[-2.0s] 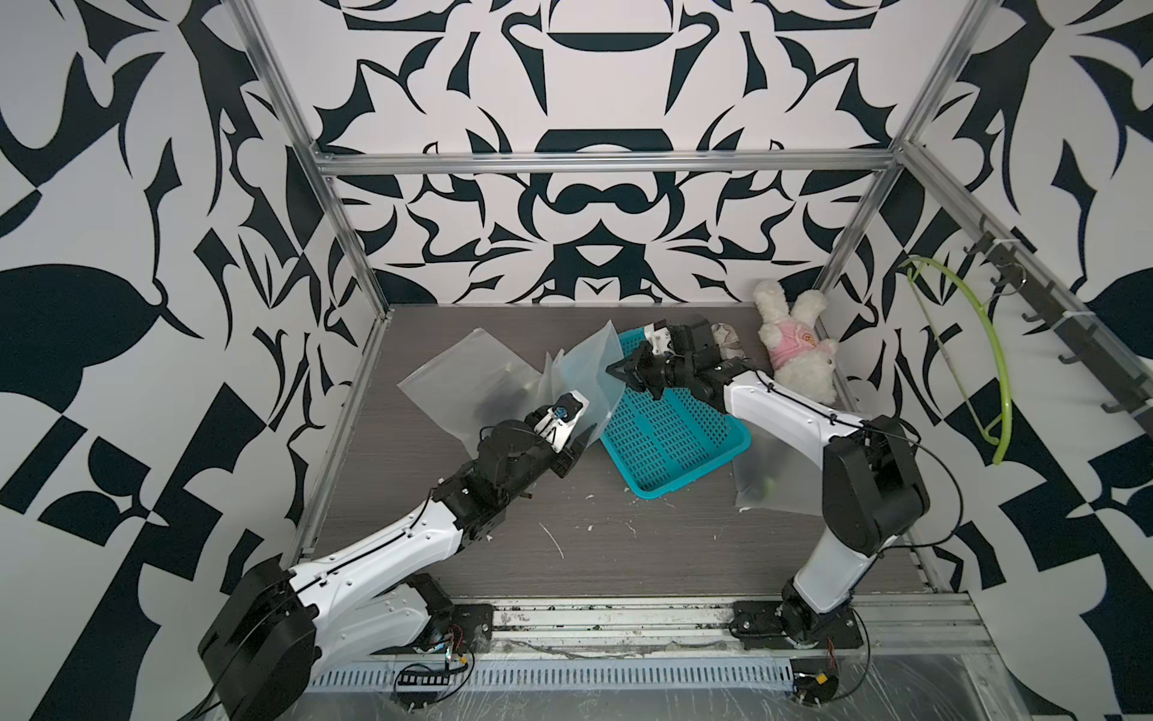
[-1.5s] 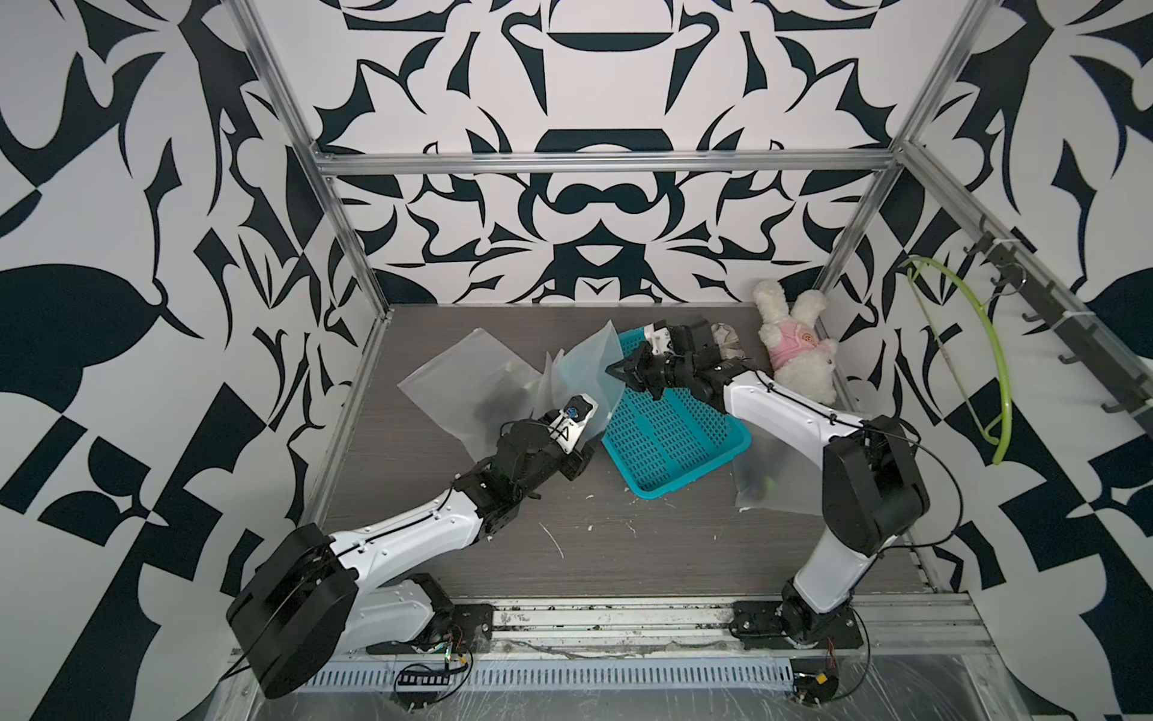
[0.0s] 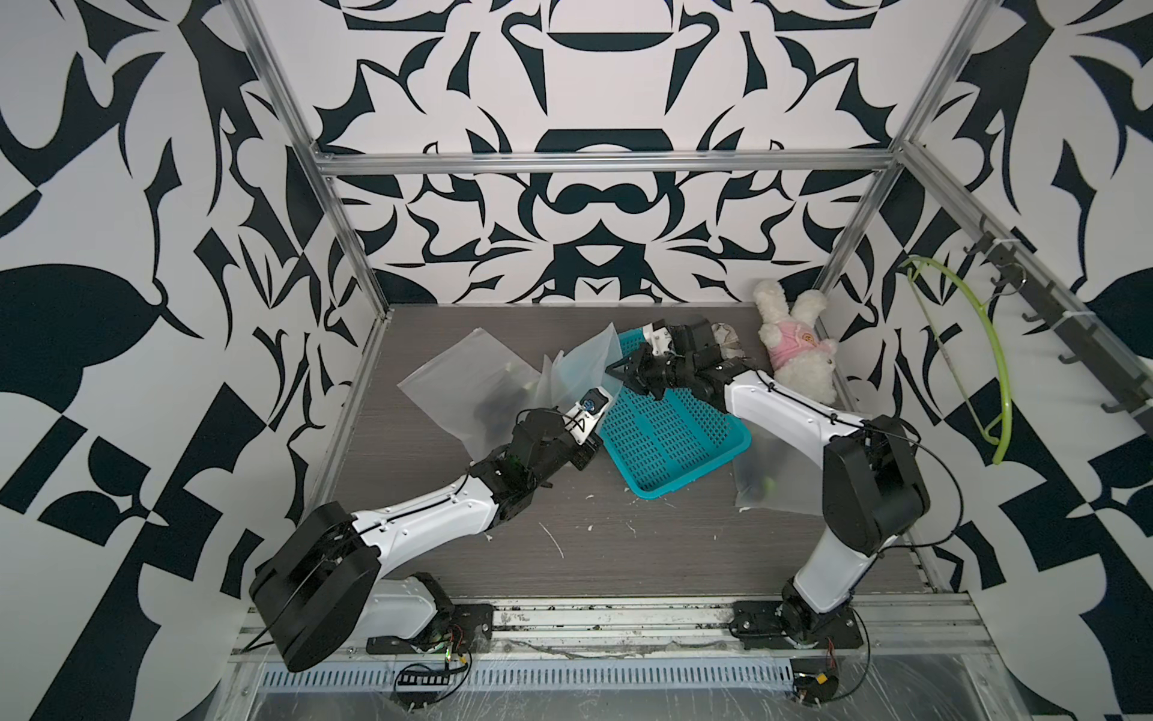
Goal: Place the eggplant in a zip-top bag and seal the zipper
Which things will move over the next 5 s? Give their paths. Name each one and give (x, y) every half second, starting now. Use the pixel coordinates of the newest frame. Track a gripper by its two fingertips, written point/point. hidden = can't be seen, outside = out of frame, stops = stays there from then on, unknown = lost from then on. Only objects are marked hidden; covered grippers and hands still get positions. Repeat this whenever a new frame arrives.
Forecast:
left gripper: (602, 416)/(607, 422) (608, 409)/(613, 415) (622, 412)/(625, 418) stops
right gripper: (607, 368)/(607, 371) (621, 363)/(623, 370) (610, 370)/(615, 379) (616, 379)/(619, 388) (623, 388)/(625, 397) stops

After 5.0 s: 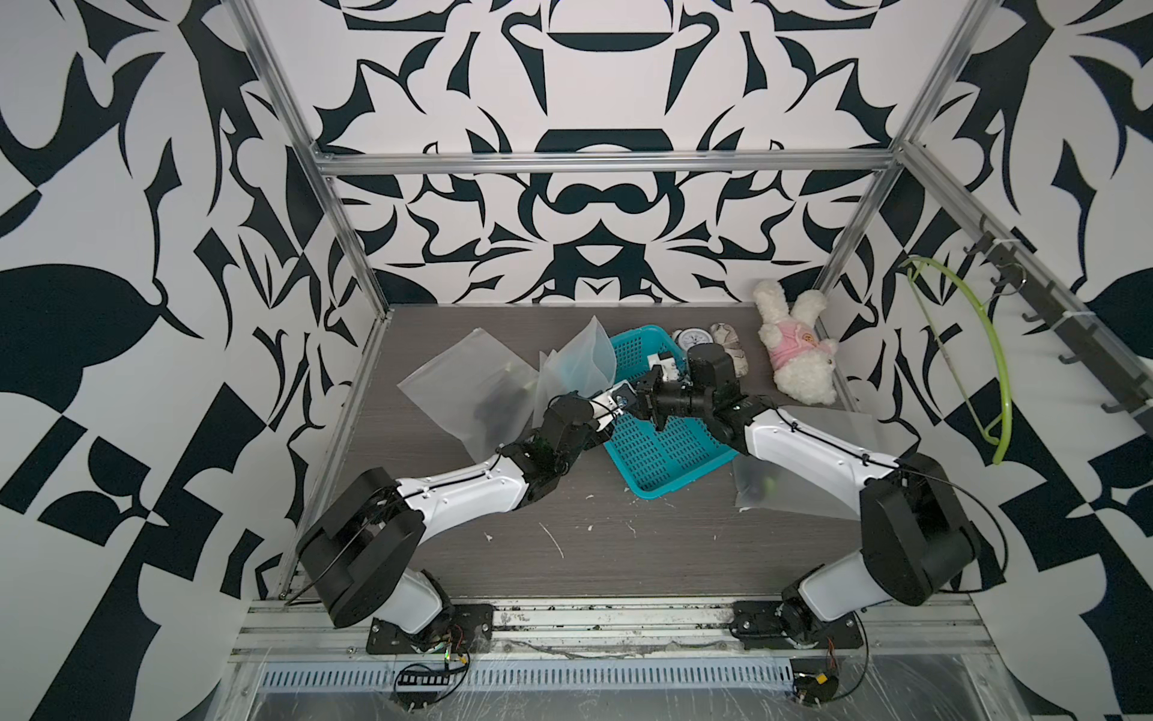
clear zip-top bag with eggplant: (571, 393) (569, 395) (571, 400) (572, 410) (573, 413) (572, 413) (571, 420) (567, 431) (546, 437) (518, 459) (495, 478)
left gripper: (622, 409)/(625, 415) (616, 414)/(620, 420) (616, 417)/(620, 423) (614, 421)/(617, 426) (609, 426)/(613, 432) (601, 433)/(604, 439) (591, 441)/(595, 446) (573, 442)/(579, 447) (518, 425)/(526, 429) (462, 441)/(473, 447) (418, 465)/(434, 472)
right gripper: (620, 393)/(622, 398) (615, 393)/(616, 398) (605, 385)/(606, 390) (604, 372)/(605, 376) (612, 362)/(612, 365) (620, 349)/(622, 354) (630, 335)/(633, 342) (640, 324)/(643, 335) stops

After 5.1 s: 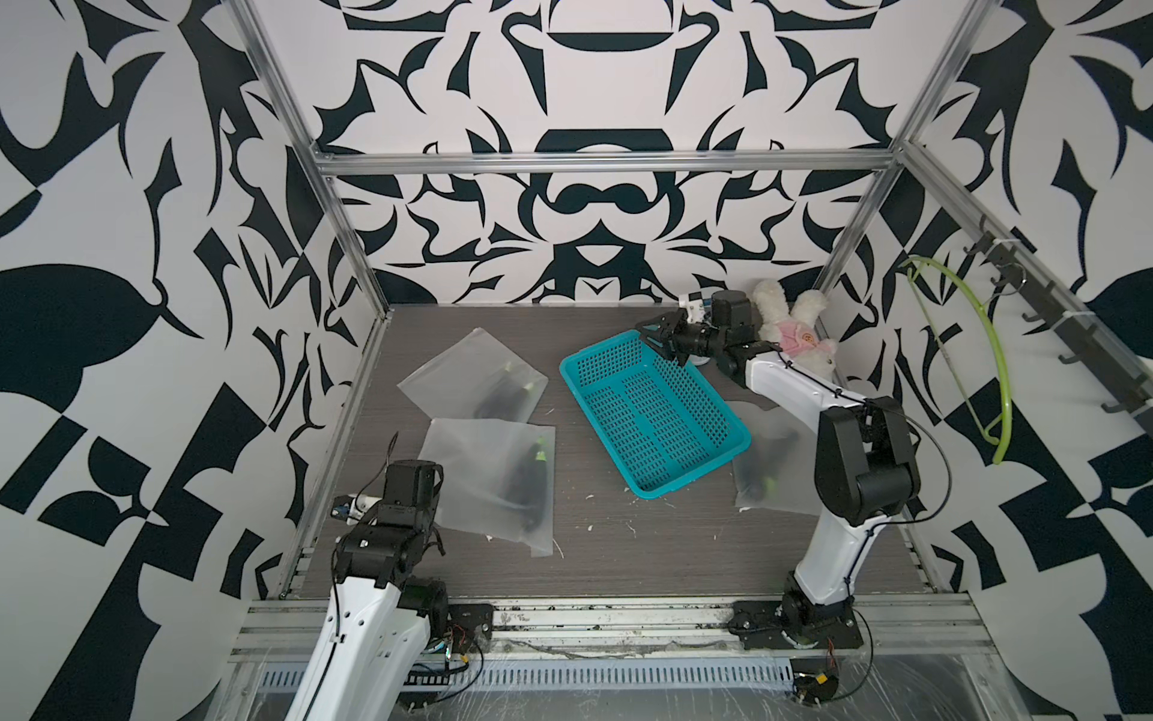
teal plastic basket: (656, 411) (656, 411) (656, 411) (656, 411) (656, 411) (656, 410) (663, 403) (675, 392) (675, 397) (674, 403) (661, 405)
left gripper: (413, 472)/(431, 479) (429, 434)/(450, 447) (467, 384)/(486, 400) (465, 372)/(489, 370) (423, 412)/(458, 406) (399, 423)/(461, 408) stops
right gripper: (636, 326)/(640, 337) (638, 332)/(643, 344) (670, 337)/(672, 348) (739, 382)/(738, 404) (747, 398)/(743, 419) (742, 402)/(738, 422) (731, 404)/(728, 424) (725, 412)/(723, 434) (739, 411)/(735, 433) (752, 409)/(747, 431) (733, 424)/(732, 448)

